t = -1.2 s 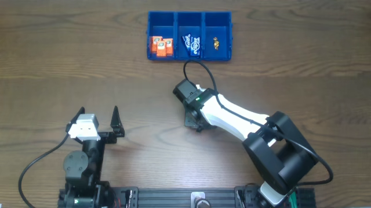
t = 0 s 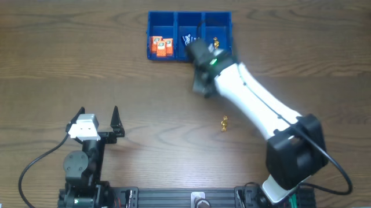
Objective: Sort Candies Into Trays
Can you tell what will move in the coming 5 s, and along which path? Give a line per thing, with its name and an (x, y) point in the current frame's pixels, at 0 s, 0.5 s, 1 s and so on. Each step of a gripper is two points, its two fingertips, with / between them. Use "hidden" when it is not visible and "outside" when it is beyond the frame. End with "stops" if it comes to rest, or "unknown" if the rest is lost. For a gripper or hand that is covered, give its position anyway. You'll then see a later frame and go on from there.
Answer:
gold wrapped candy: (224, 123) (224, 123) (224, 123) (224, 123) hidden hidden hidden hidden hidden hidden (216, 27)
robot's right gripper: (210, 77)/(214, 78) (220, 19)/(224, 19) (213, 23)/(228, 23) (216, 51)/(239, 52) (217, 118)/(237, 120) (216, 120)/(232, 122) (222, 121)/(225, 121) (216, 45)/(221, 45) (219, 15)/(223, 15) (208, 19)/(228, 20) (235, 11)/(267, 14)

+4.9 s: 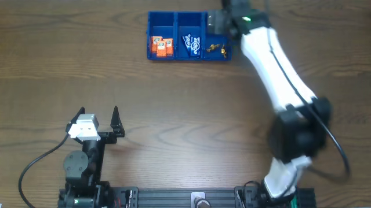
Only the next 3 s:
robot's right gripper: (216, 14)/(246, 15) (262, 73)/(296, 79) (269, 99)/(300, 106) (258, 103)/(290, 104) (253, 105)/(285, 103) stops

